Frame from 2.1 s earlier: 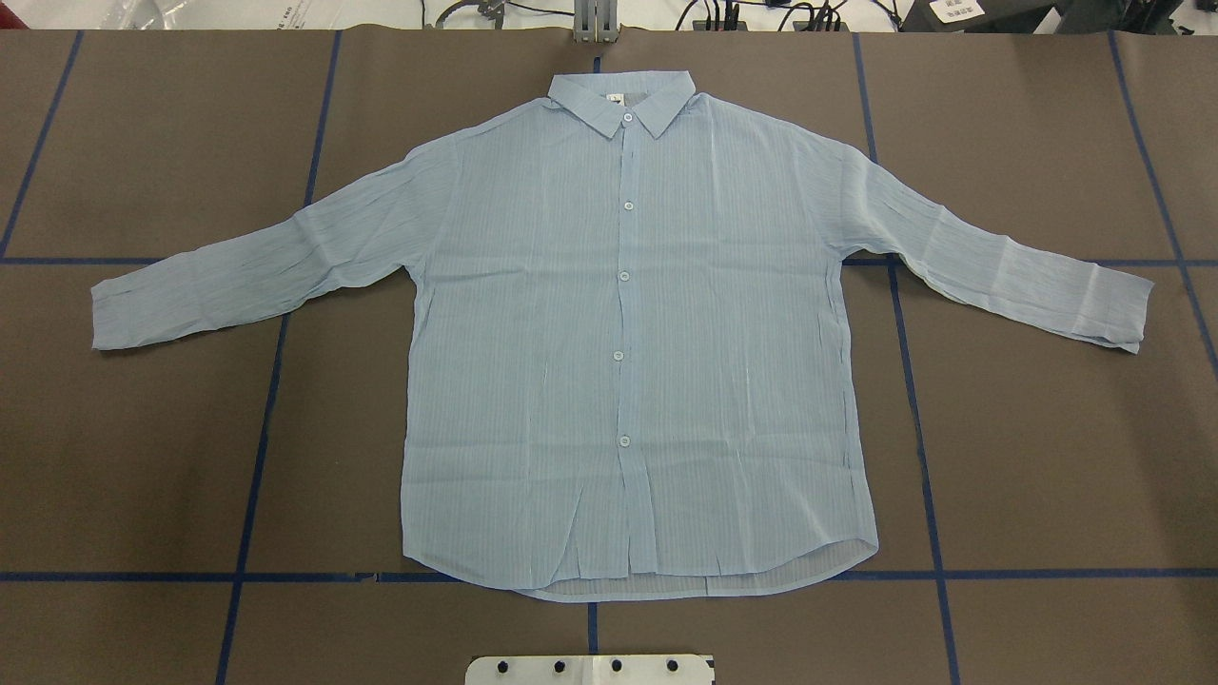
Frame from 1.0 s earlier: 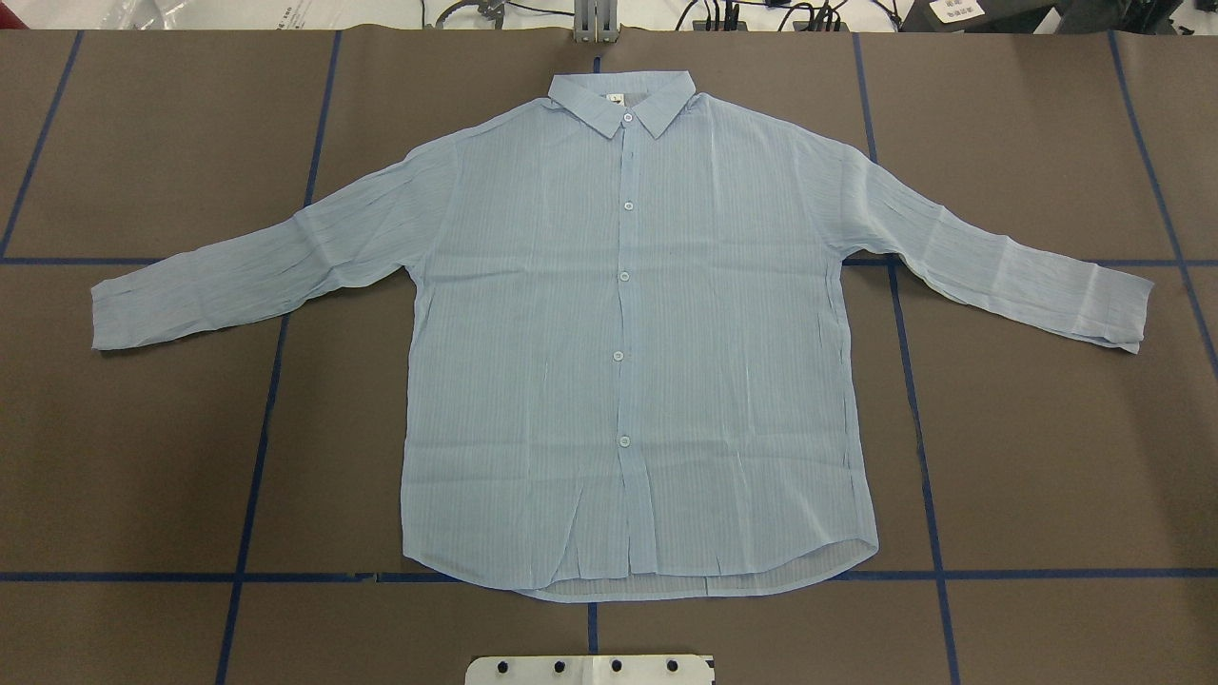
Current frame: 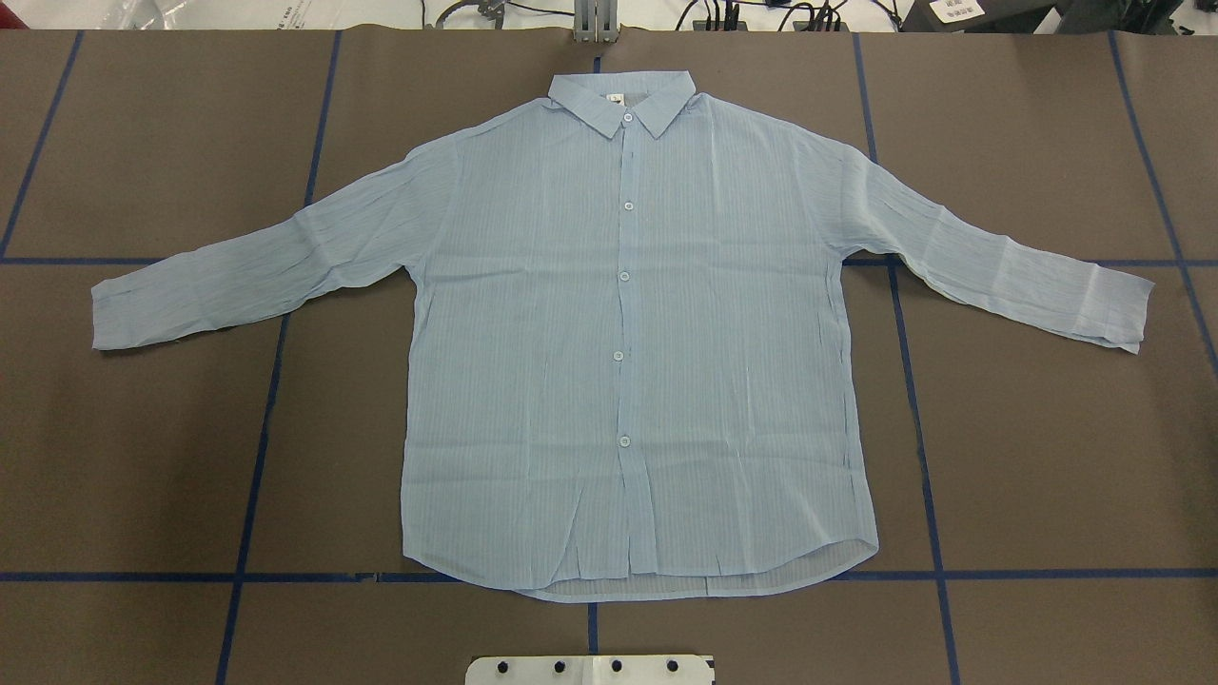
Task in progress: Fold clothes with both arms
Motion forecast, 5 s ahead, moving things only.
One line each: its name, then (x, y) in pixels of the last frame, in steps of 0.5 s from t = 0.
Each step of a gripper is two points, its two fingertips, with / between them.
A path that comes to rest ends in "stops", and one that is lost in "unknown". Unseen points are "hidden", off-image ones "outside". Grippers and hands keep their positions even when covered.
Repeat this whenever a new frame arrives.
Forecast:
robot's right gripper: outside (1188, 291)/outside (1128, 314)/(1188, 311) (1132, 337)/(1188, 334) (1119, 344)/(1171, 340) (1110, 345)/(1157, 341) (1104, 339)/(1147, 336) (1109, 343)/(1153, 339) (1115, 342)/(1154, 339) (1125, 340)/(1144, 339) (1138, 335)/(1138, 335)

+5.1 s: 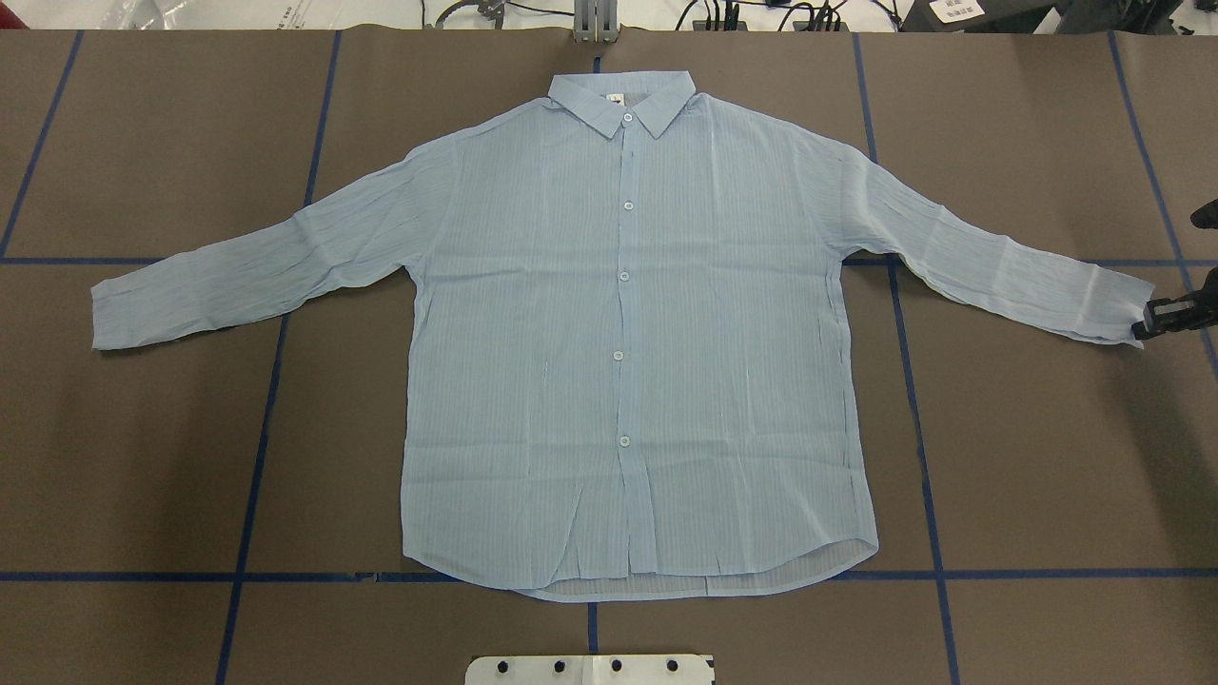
light blue button-up shirt: (626, 329) (623, 329) (614, 329) (601, 331) (594, 333) stops
robot's right gripper: (1139, 330)/(1139, 330) (1117, 279)/(1117, 279) (992, 186)/(992, 186) (823, 127)/(823, 127) (697, 110)/(697, 110) (621, 161)/(621, 161) (538, 218)/(538, 218) (486, 244)/(504, 236) (471, 254)/(530, 231) (514, 267)/(581, 270) (522, 280)/(584, 300)

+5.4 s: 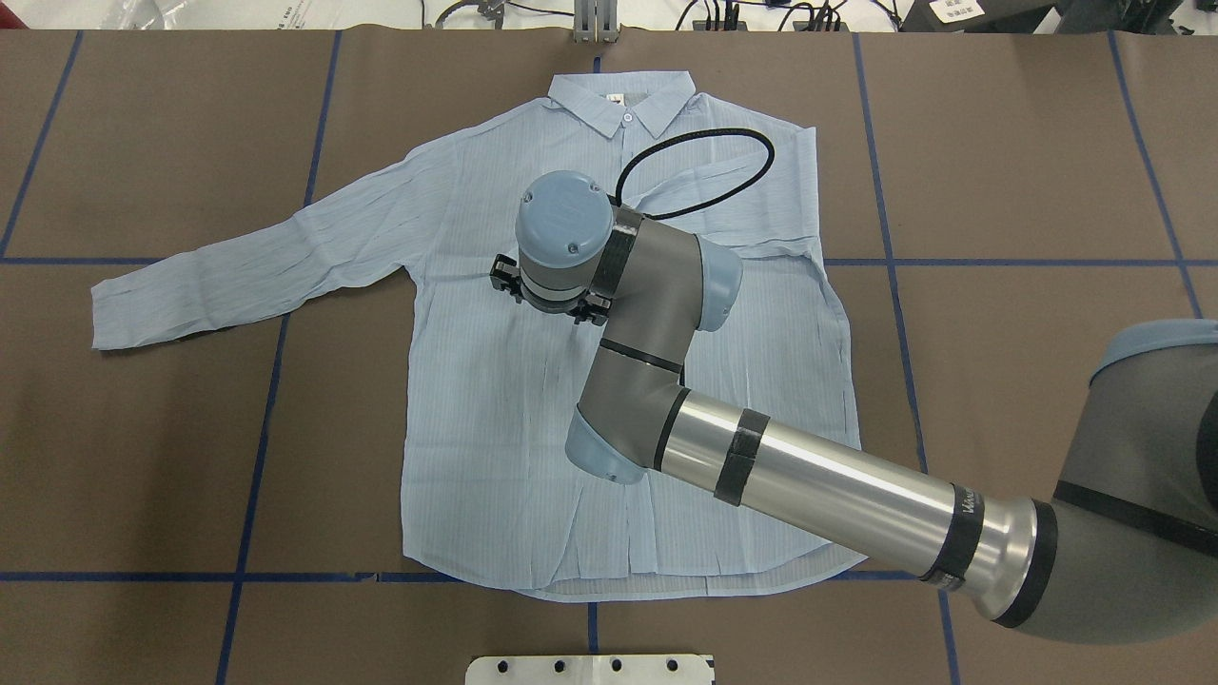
robot's left gripper: outside outside outside outside outside outside outside outside outside outside (3, 247)/(69, 228)
robot's right gripper: (524, 297)/(578, 316) (533, 298)/(569, 312) (542, 298)/(573, 309) (546, 299)/(570, 308) (537, 282)/(537, 282) (511, 248)/(511, 248) (461, 189)/(502, 201) (440, 172)/(509, 194) (476, 149)/(546, 167) (601, 130)/(674, 130) (797, 133)/(866, 122)

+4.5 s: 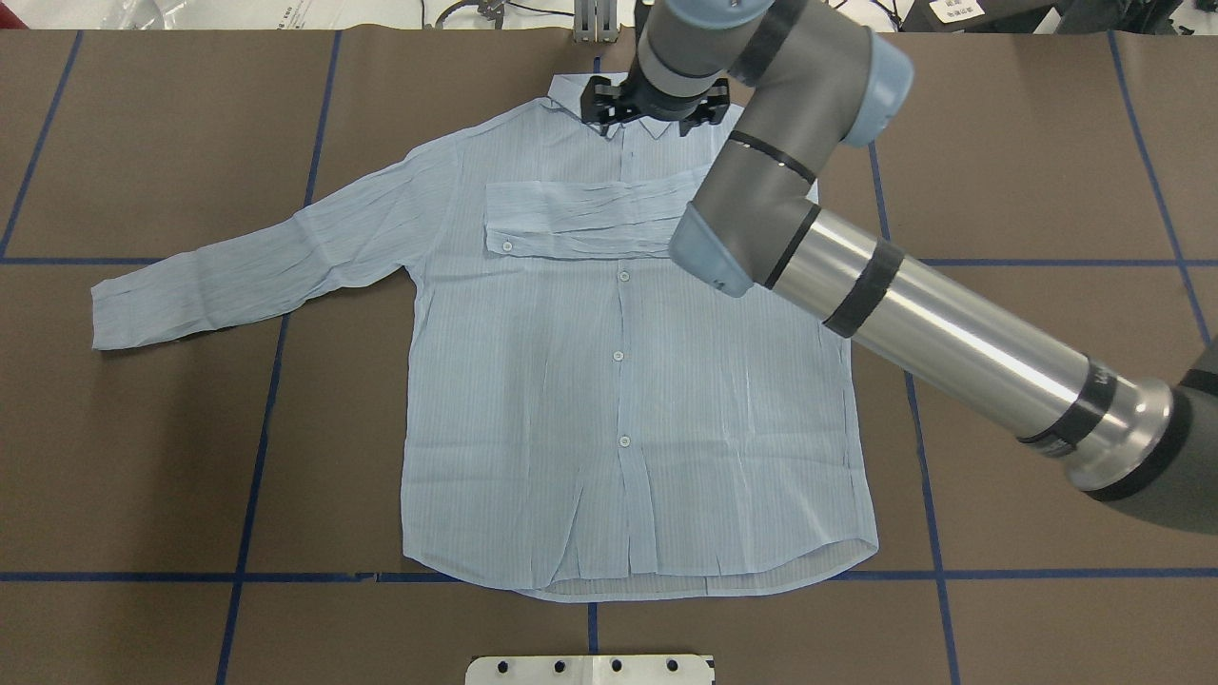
robot's left gripper: outside (11, 250)/(77, 232) (64, 303)/(126, 284) (84, 330)/(140, 314) (69, 341)/(122, 326) (73, 347)/(121, 335) (75, 350)/(120, 338) (76, 351)/(117, 341) (84, 349)/(117, 340) (87, 348)/(116, 340) (95, 348)/(114, 343)
robot's right gripper: (615, 129)/(687, 129) (806, 133)/(875, 122) (844, 134)/(913, 122) (845, 137)/(914, 125) (840, 142)/(909, 130) (837, 146)/(905, 134) (835, 149)/(903, 136) (835, 148)/(903, 136) (836, 149)/(903, 137) stops

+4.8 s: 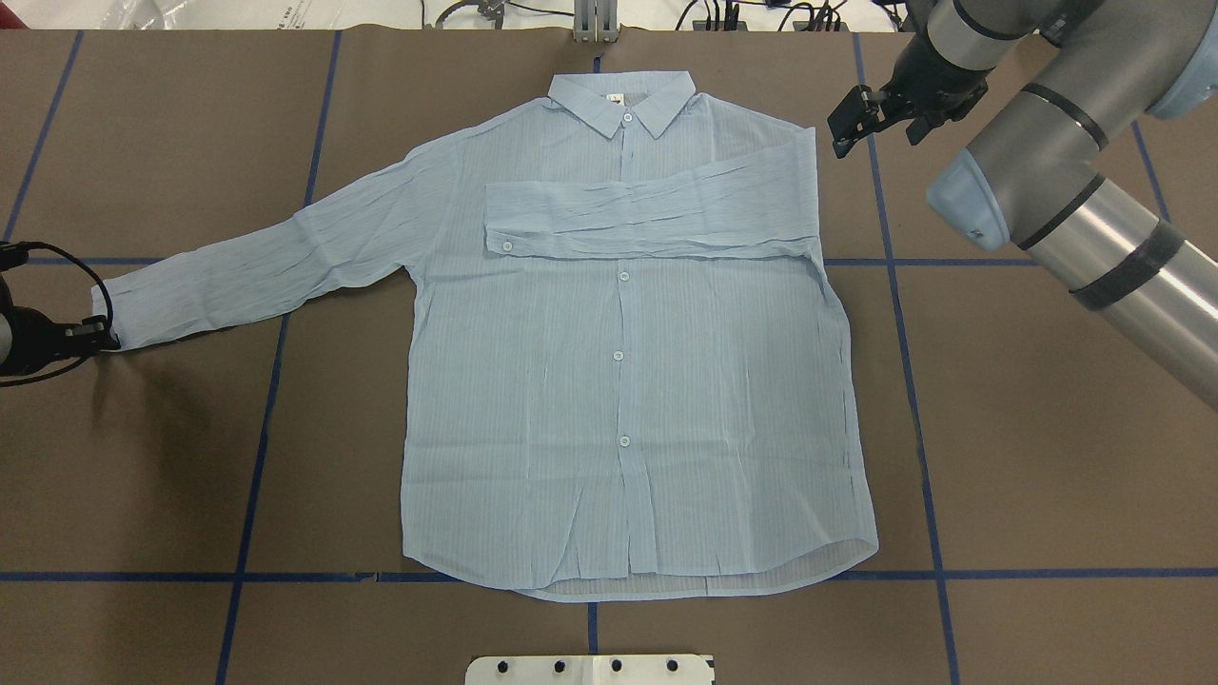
light blue button-up shirt: (592, 335) (592, 335) (596, 335) (601, 336) (606, 337) (613, 337) (626, 340) stops
robot's left gripper: (91, 348)/(115, 342) (100, 346)/(113, 343) (120, 334)/(120, 334) (154, 296)/(154, 296) (219, 209)/(219, 209) (308, 145)/(308, 145) (454, 90)/(454, 89) (531, 81)/(532, 81) (598, 141)/(598, 140) (700, 242)/(700, 241) (727, 308)/(763, 288)
robot's right gripper: (839, 153)/(907, 140) (843, 157)/(910, 144) (846, 157)/(913, 144) (865, 168)/(932, 155) (888, 183)/(955, 171) (961, 193)/(1027, 176) (985, 194)/(1051, 176) (987, 193)/(1054, 175) (987, 193)/(1053, 175) stops

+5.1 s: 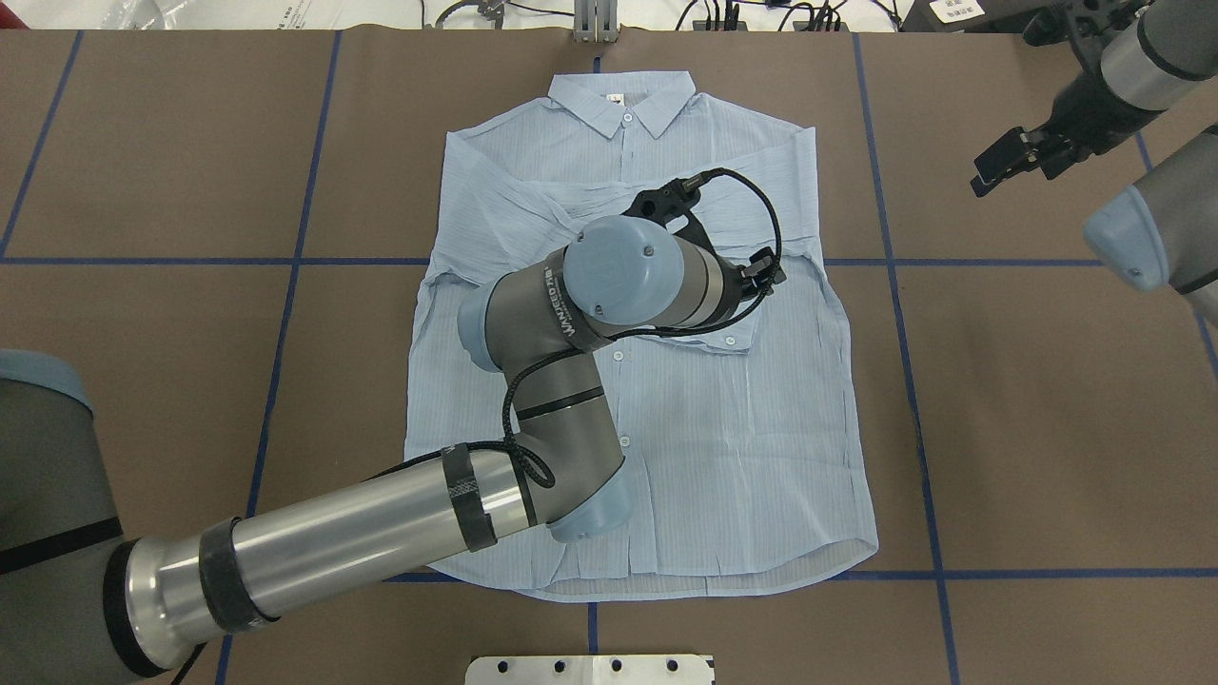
robot's left gripper: (716, 312)/(762, 288) (643, 315)/(708, 282) (499, 331)/(574, 312) (385, 353)/(466, 342) (335, 377)/(418, 370) (327, 384)/(408, 379) stops
robot's right gripper: (977, 190)/(1042, 173) (973, 196)/(1039, 183) (953, 243)/(1025, 238) (912, 297)/(987, 291) (874, 380)/(948, 372) (838, 473)/(910, 465) (840, 527)/(910, 517) (844, 539)/(890, 533) (849, 541)/(887, 535) (856, 542)/(891, 537) (870, 542)/(874, 541)

